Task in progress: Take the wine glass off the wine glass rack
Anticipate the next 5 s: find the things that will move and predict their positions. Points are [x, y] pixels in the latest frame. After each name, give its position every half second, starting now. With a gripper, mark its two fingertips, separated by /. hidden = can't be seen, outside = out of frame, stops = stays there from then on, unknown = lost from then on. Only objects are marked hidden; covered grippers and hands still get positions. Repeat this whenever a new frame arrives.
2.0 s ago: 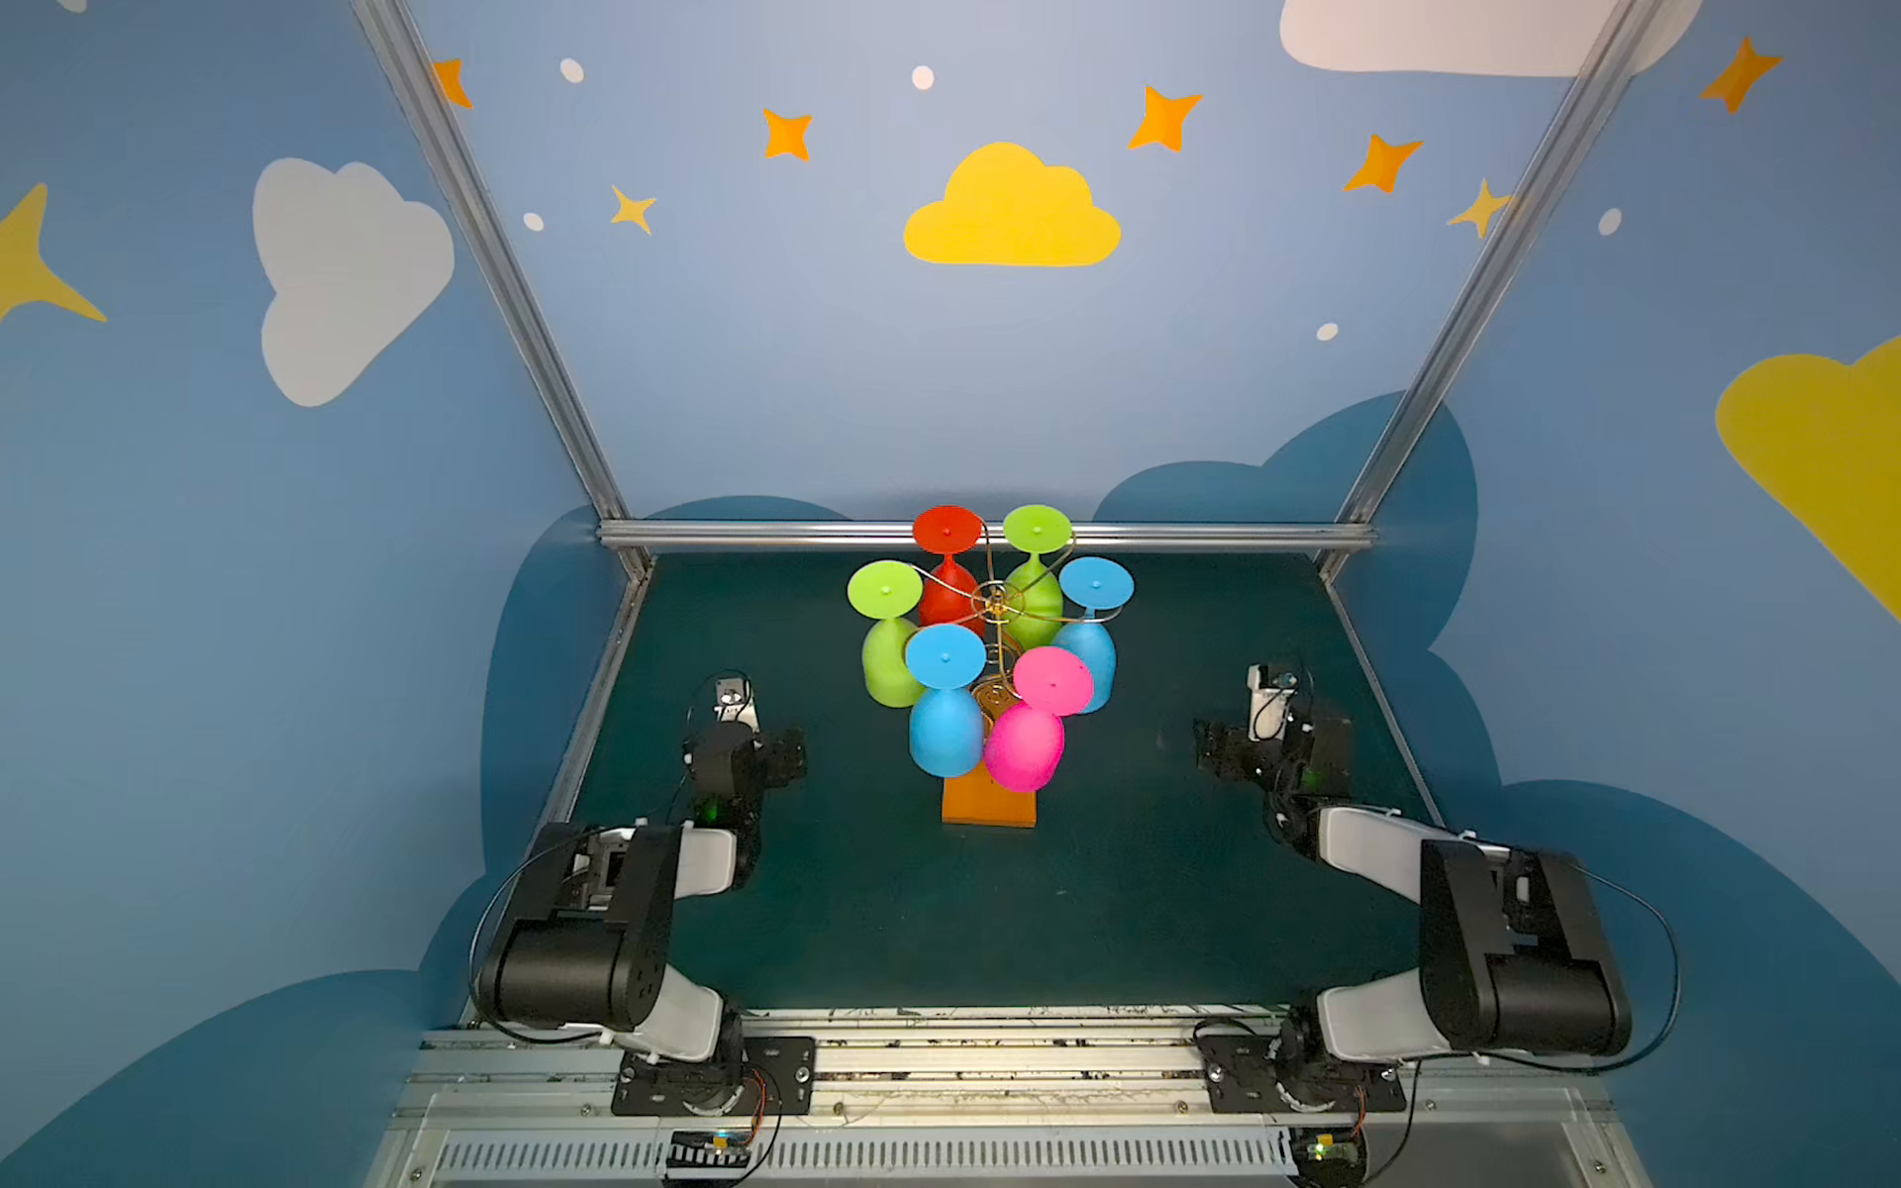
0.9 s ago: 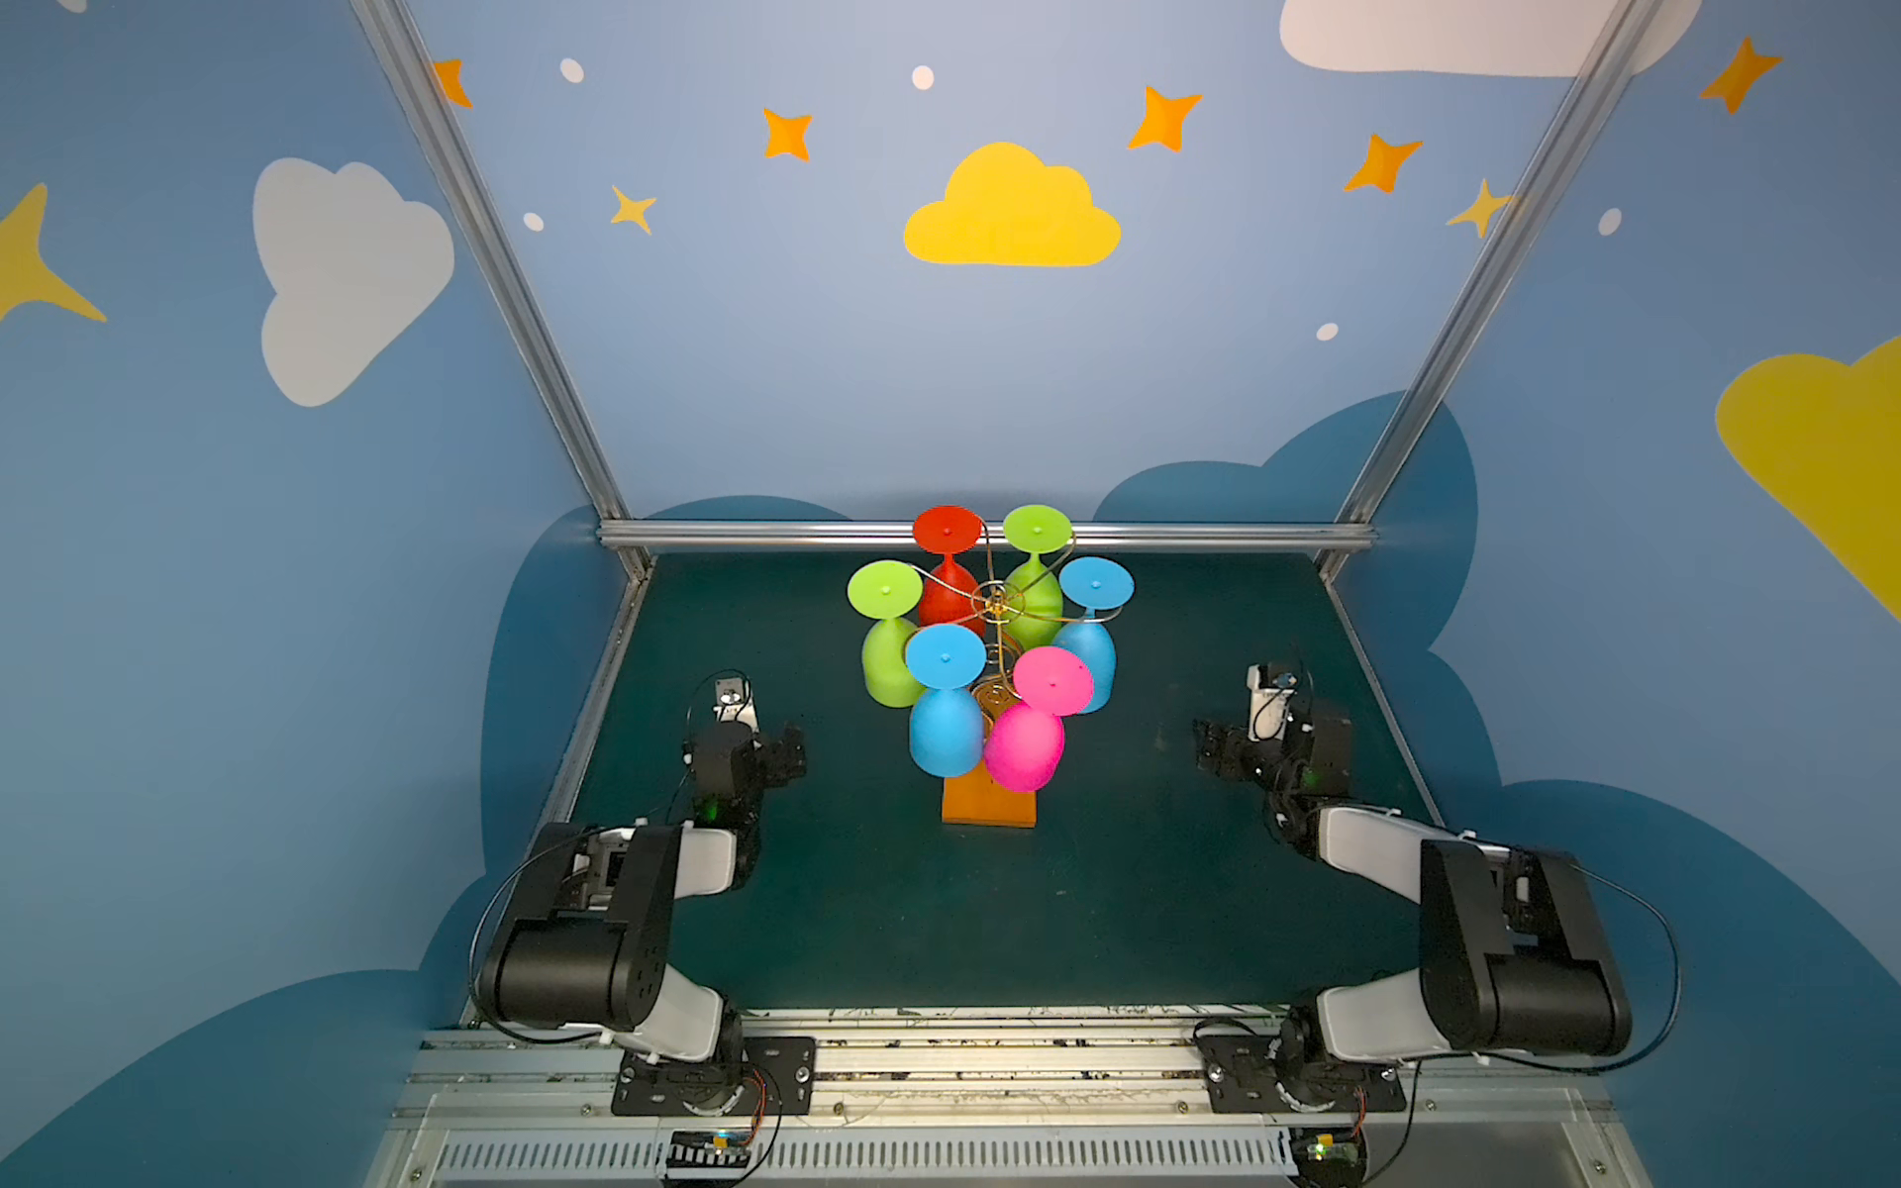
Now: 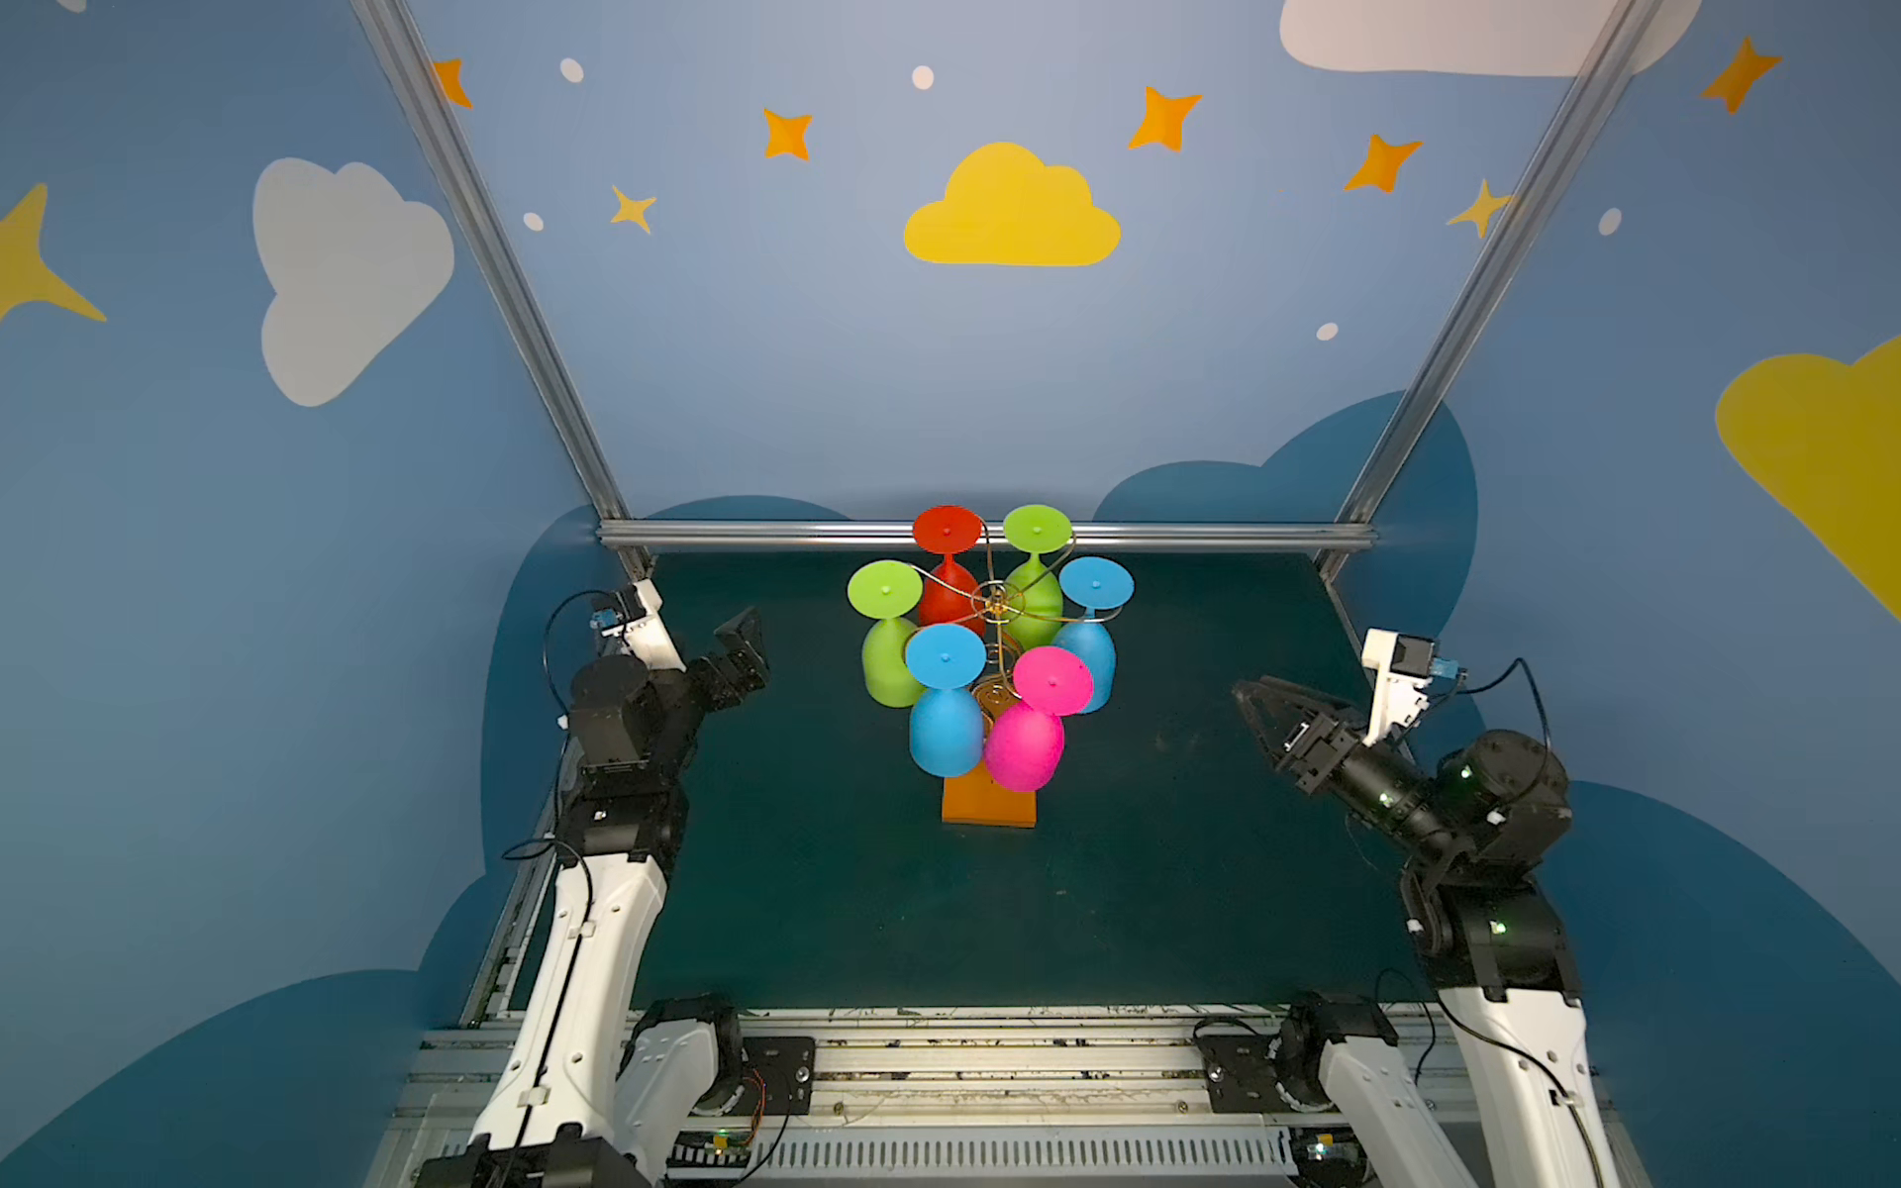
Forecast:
pink wine glass: [1034, 722] [1034, 722] [1034, 722] [1034, 722] [1037, 717] [1046, 707] [1040, 686] [1026, 696] [1021, 684] [1038, 670] [1067, 655]
robot's right gripper: [1238, 684]/[1258, 681] [1166, 705]/[1175, 707] [1087, 693]/[1096, 700] [1072, 673]/[1079, 680] [1071, 673]/[1072, 675] [1071, 671]/[1071, 671] [1076, 652]/[1076, 652] [1052, 669]/[1052, 669] [1047, 648]/[1047, 648] [1070, 636]/[1070, 636] [1092, 623]/[1092, 623]

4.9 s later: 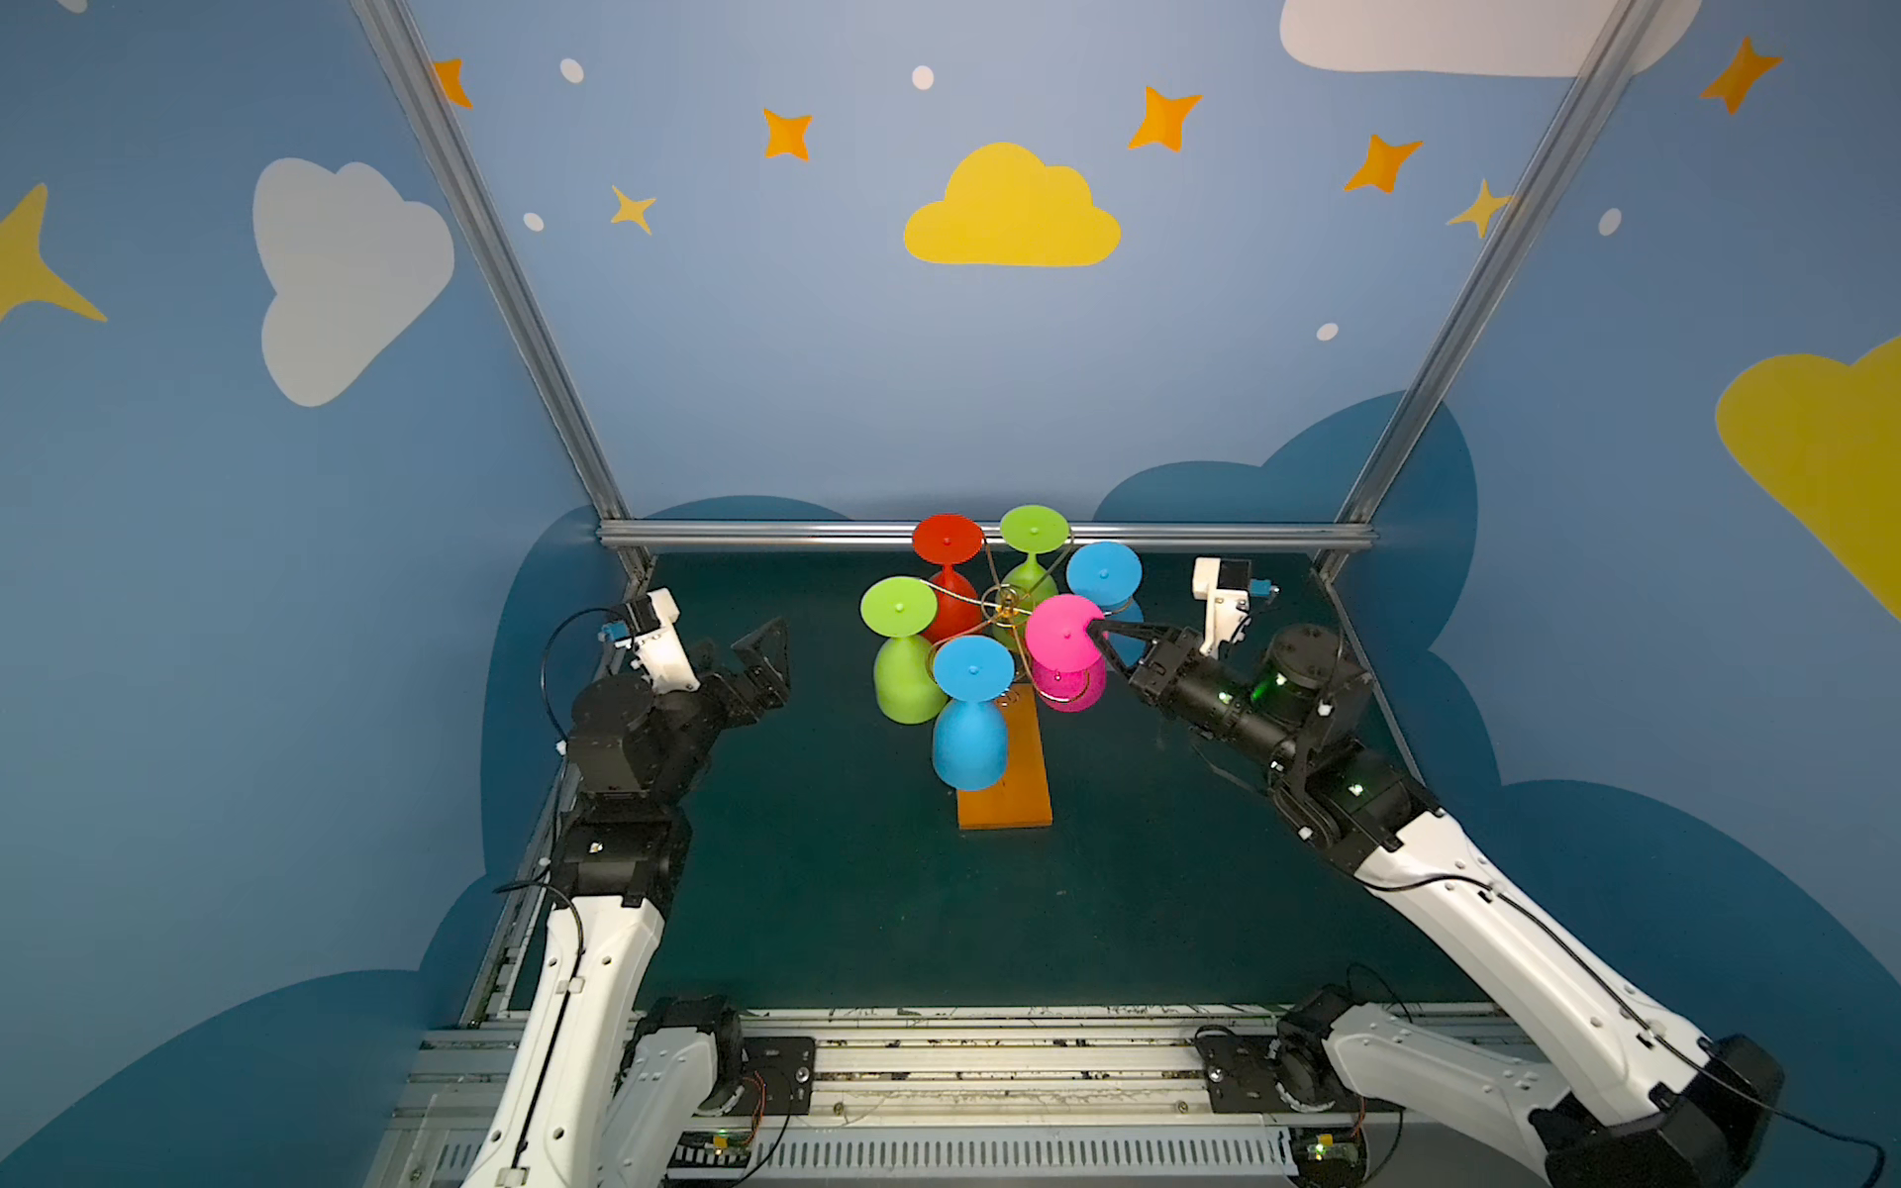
pink wine glass: [1066, 653] [1072, 659] [1105, 683] [1191, 683] [1198, 609] [1148, 589] [1117, 585] [1121, 583] [1120, 574] stops
robot's left gripper: [713, 640]/[781, 624] [710, 639]/[779, 624] [703, 629]/[775, 617] [736, 568]/[797, 569] [921, 542]/[941, 548] [1061, 566]/[1071, 577] [1096, 589]/[1100, 598] [1105, 587]/[1105, 587] [1097, 552]/[1097, 552] stops
robot's right gripper: [1092, 625]/[1092, 625] [1101, 630]/[1101, 630] [1136, 656]/[1136, 656] [1216, 681]/[1216, 681] [1231, 603]/[1231, 603] [1168, 589]/[1168, 589] [1142, 582]/[1142, 582] [1143, 577]/[1143, 577] [1214, 655]/[1268, 597] [1145, 632]/[1209, 559] [1097, 608]/[1153, 534]

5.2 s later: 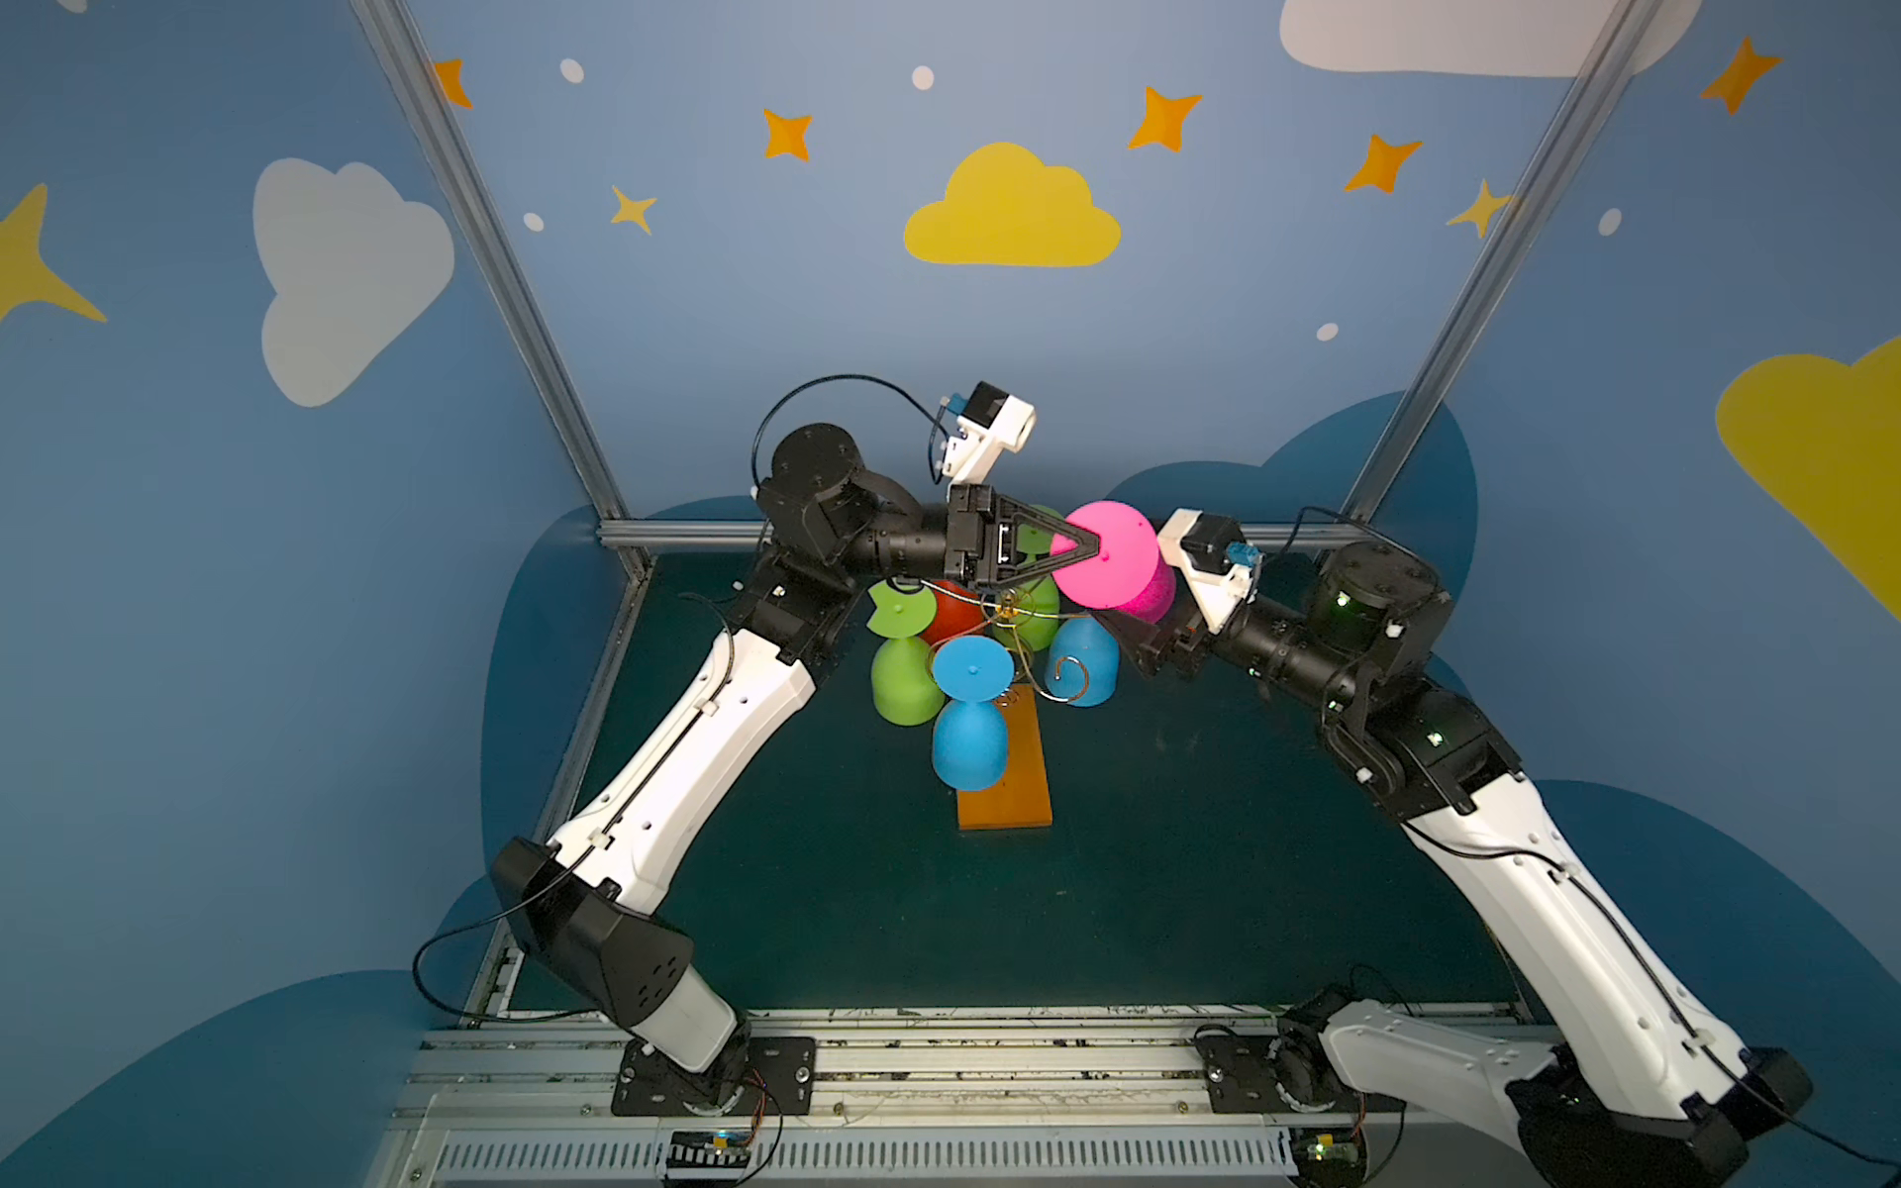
pink wine glass: [1117, 564] [1117, 558] [1141, 555] [1167, 582] [1162, 601] [1141, 612] [1145, 618] [1146, 603] [1136, 609] [1138, 622] [1158, 615]
robot's left gripper: [1094, 546]/[1094, 545] [1089, 540]/[1089, 539] [1060, 527]/[1069, 527] [1023, 498]/[1058, 549] [1068, 495]/[1095, 550] [1090, 522]/[1099, 547] [1083, 533]/[1083, 533] [1044, 520]/[1045, 521] [1039, 547]/[1039, 547] [1039, 559]/[1039, 559] [1002, 527]/[1052, 577]
robot's right gripper: [1090, 602]/[1144, 529] [1092, 596]/[1136, 539] [1115, 605]/[1163, 557] [1156, 615]/[1210, 577] [1133, 627]/[1184, 593] [1107, 636]/[1155, 602] [1112, 633]/[1162, 597] [1171, 627]/[1226, 583] [1214, 653]/[1262, 621] [1187, 629]/[1200, 620] [1203, 611]/[1203, 611]

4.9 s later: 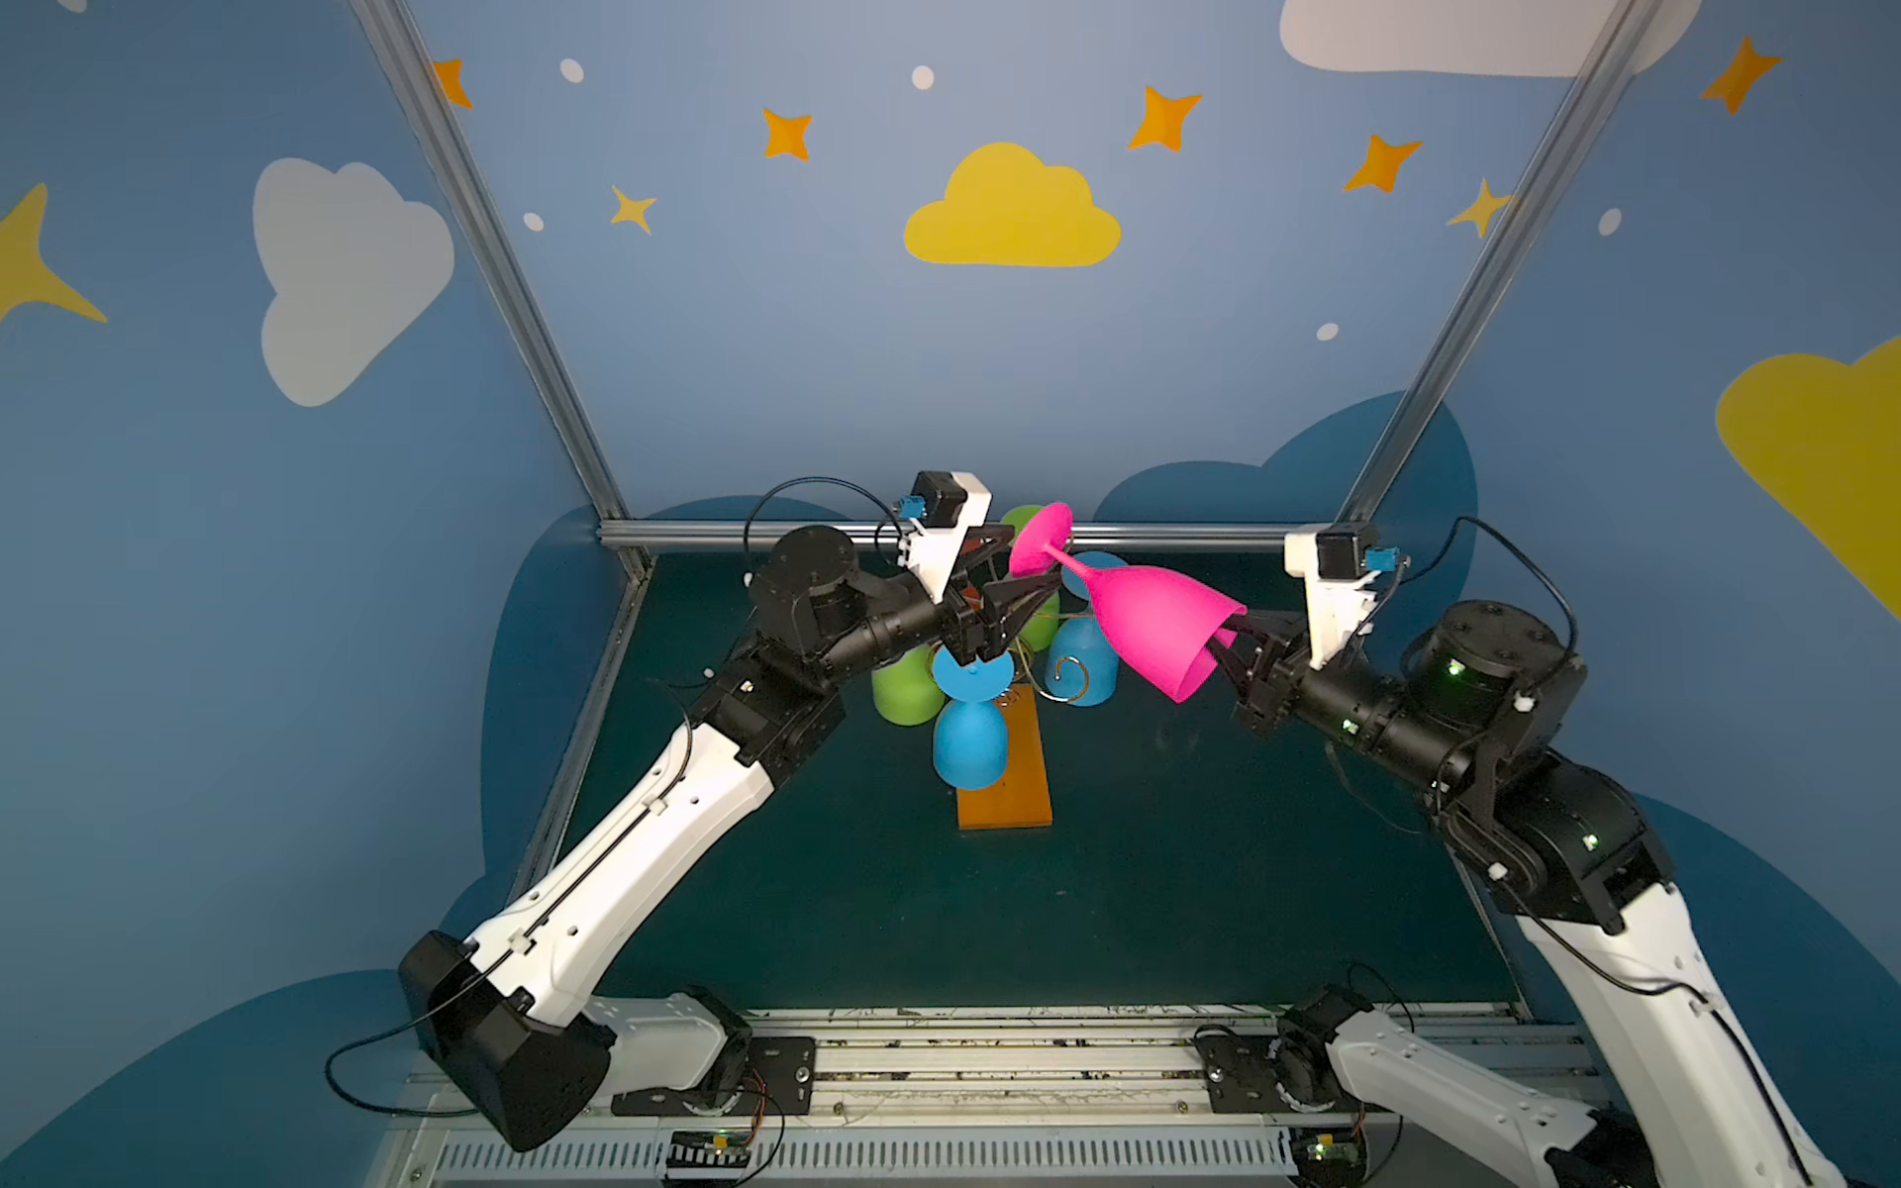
pink wine glass: [1144, 612] [1254, 636] [1258, 655] [1233, 644] [1199, 631] [1173, 630] [1164, 650] stops
robot's left gripper: [1013, 531]/[1054, 576] [838, 506]/[922, 541] [710, 568]/[792, 564] [693, 583]/[770, 571] stops
robot's right gripper: [1194, 614]/[1194, 614] [1308, 646]/[1308, 646] [1352, 689]/[1353, 689] [1276, 641]/[1276, 641] [1234, 631]/[1234, 631] [1208, 620]/[1208, 620] [1196, 633]/[1202, 632] [1181, 632]/[1197, 630] [1193, 577]/[1222, 579] [1192, 576]/[1214, 588] [1140, 554]/[1157, 567]

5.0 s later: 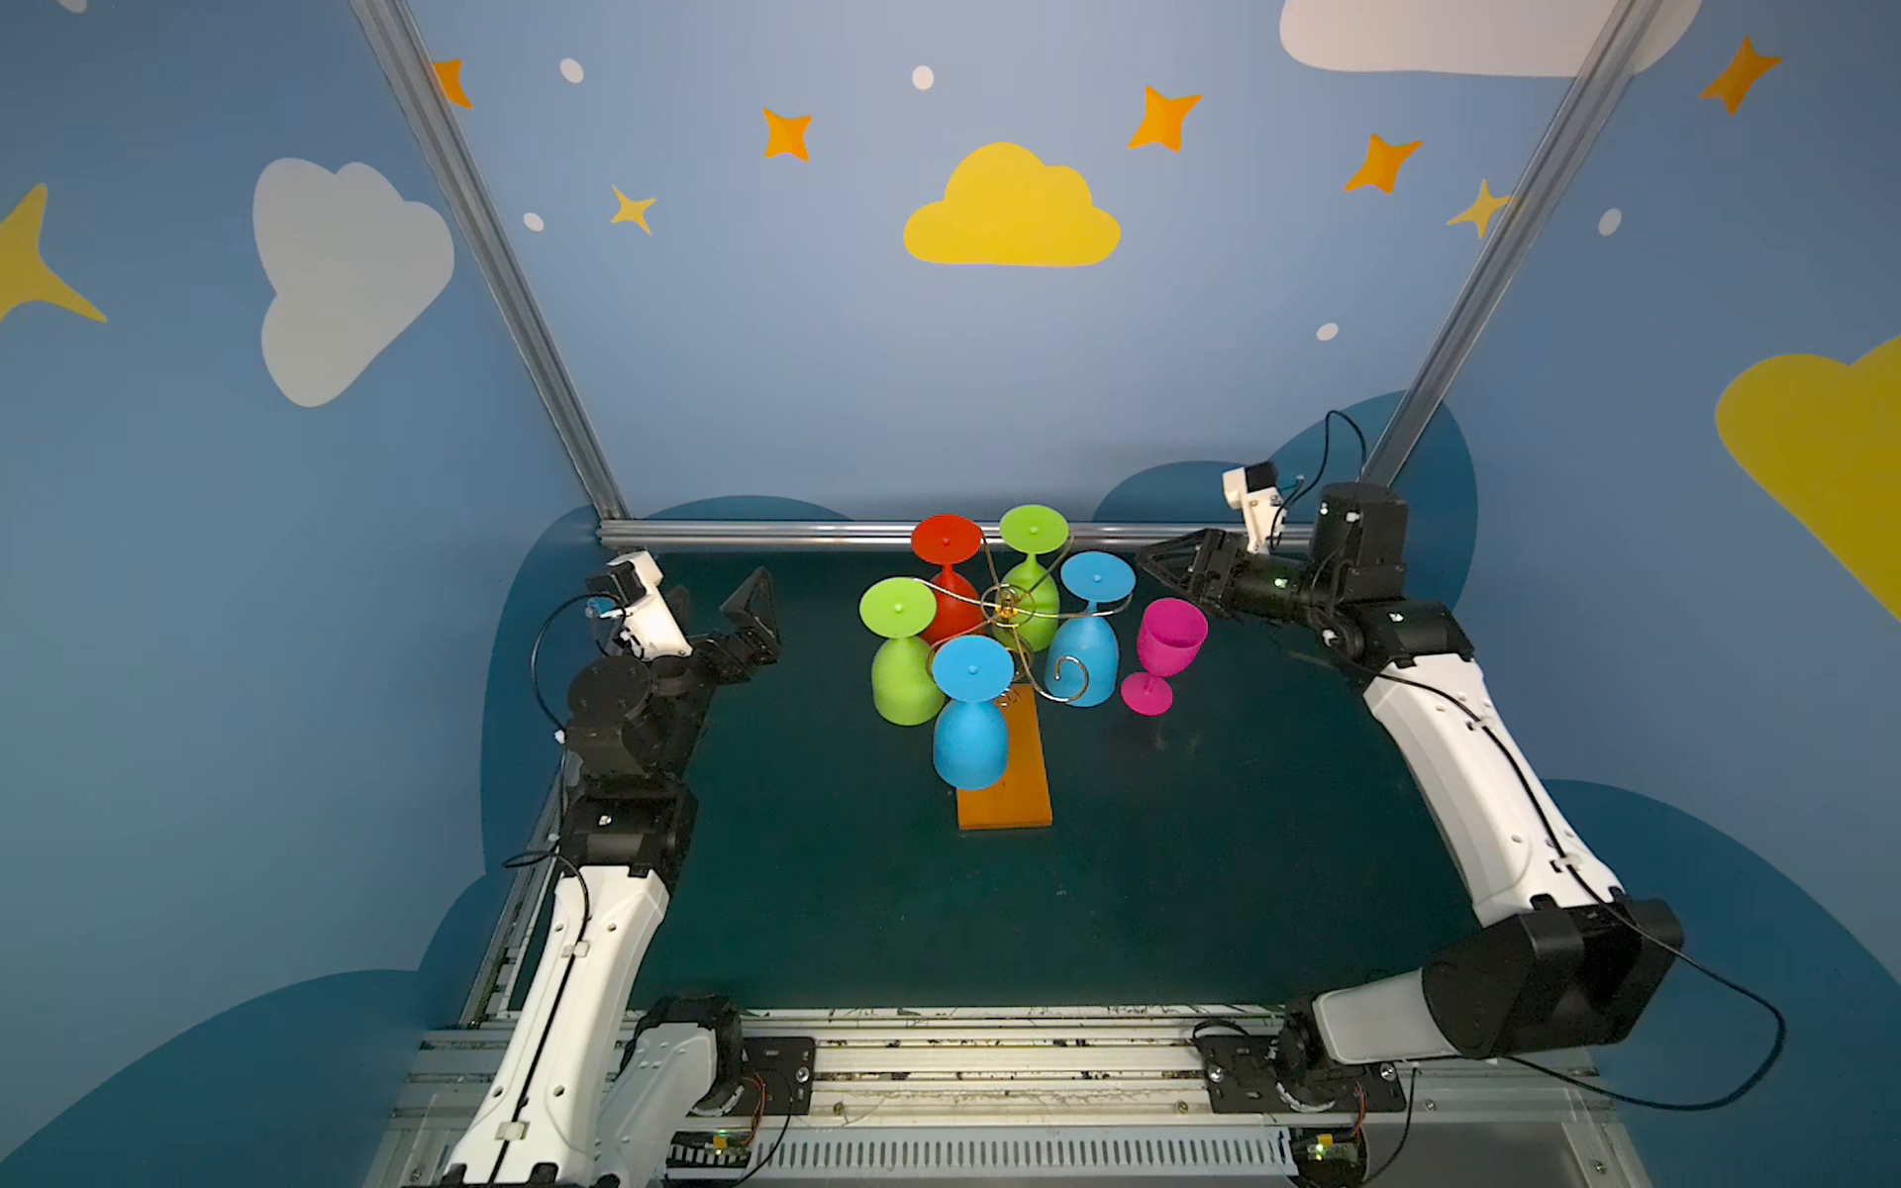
blue wine glass: [1090, 630] [1090, 630] [1099, 614] [1103, 601] [1107, 592] [1118, 599] [1120, 610] [1099, 618] [1078, 609] [1093, 588] [1132, 580]
robot's right gripper: [1140, 554]/[1157, 567] [1107, 555]/[1122, 567] [1110, 557]/[1112, 558] [1108, 546]/[1108, 546] [1119, 532]/[1119, 532] [1131, 541]/[1131, 541] [1134, 557]/[1134, 557] [1107, 568]/[1107, 568] [1086, 555]/[1086, 555] [1102, 532]/[1102, 532] [1145, 524]/[1145, 524]

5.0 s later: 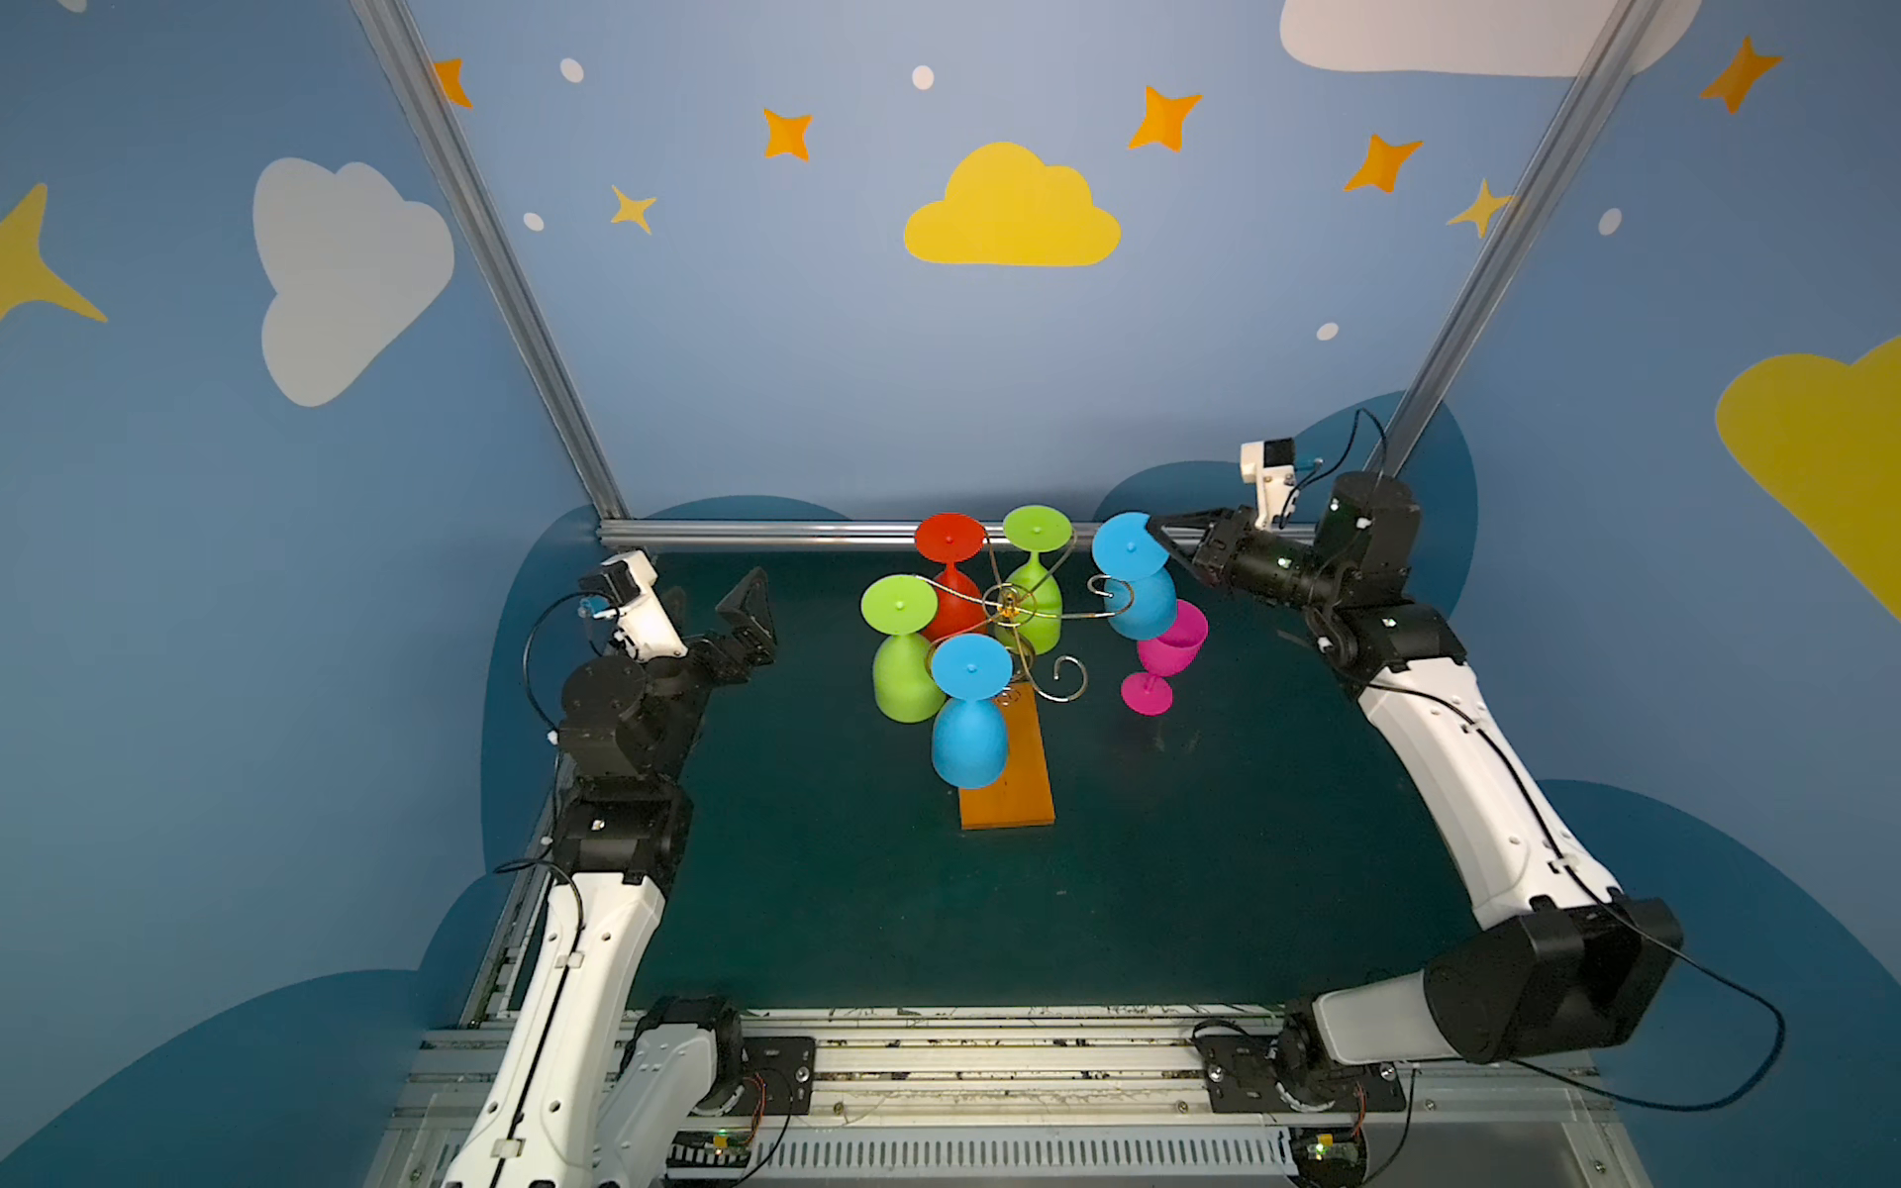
blue wine glass: [1135, 579] [1185, 564] [1205, 553] [1188, 560] [1178, 559] [1169, 557] [1151, 543] [1114, 521] [1116, 541] stops
robot's left gripper: [682, 589]/[758, 574] [784, 517]/[828, 526] [984, 541]/[1002, 565] [1096, 545]/[1111, 565] [1144, 560]/[1155, 573] [1154, 565]/[1154, 565] [1137, 533]/[1137, 533] [1095, 520]/[1095, 520] [1094, 534]/[1094, 534] stops
robot's right gripper: [1149, 523]/[1149, 523] [1206, 525]/[1206, 525] [1231, 515]/[1231, 515] [1212, 525]/[1212, 525] [1193, 534]/[1193, 534] [1189, 534]/[1189, 534] [1220, 570]/[1255, 548] [1204, 610]/[1260, 560] [1150, 604]/[1199, 534] [1103, 597]/[1144, 522] [1094, 593]/[1131, 530]

